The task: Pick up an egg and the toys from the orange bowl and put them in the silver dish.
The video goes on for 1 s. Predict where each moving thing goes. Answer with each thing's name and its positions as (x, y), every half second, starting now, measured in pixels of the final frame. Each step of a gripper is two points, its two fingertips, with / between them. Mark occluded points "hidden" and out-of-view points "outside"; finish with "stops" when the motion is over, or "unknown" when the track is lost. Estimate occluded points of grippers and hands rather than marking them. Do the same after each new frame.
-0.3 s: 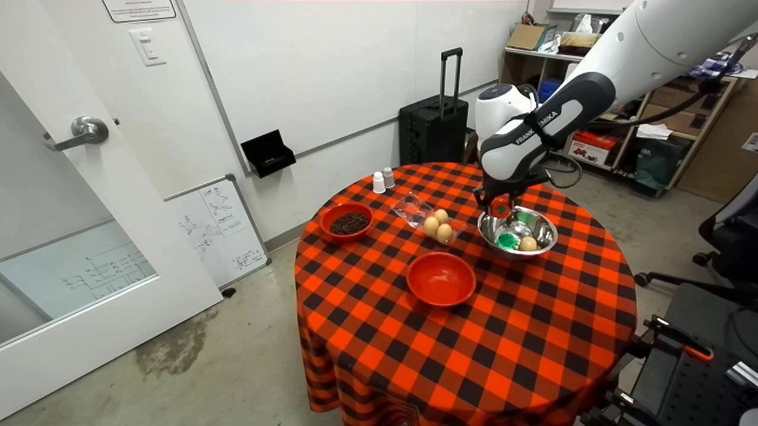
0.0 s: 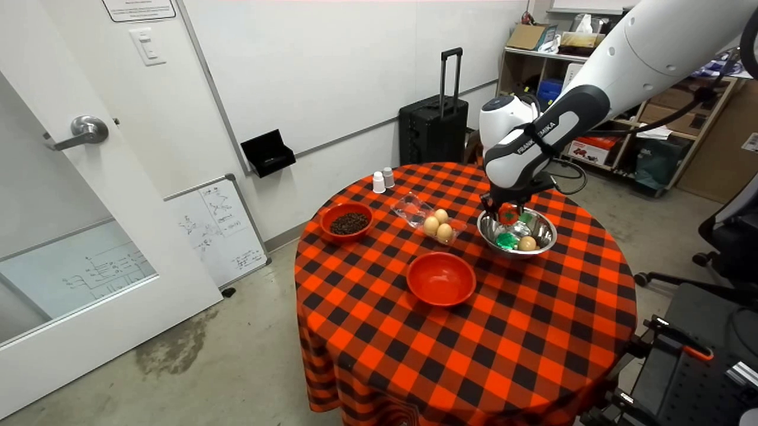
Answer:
gripper: (519, 213)/(498, 219) (526, 210)/(496, 219) (538, 183)/(509, 195)

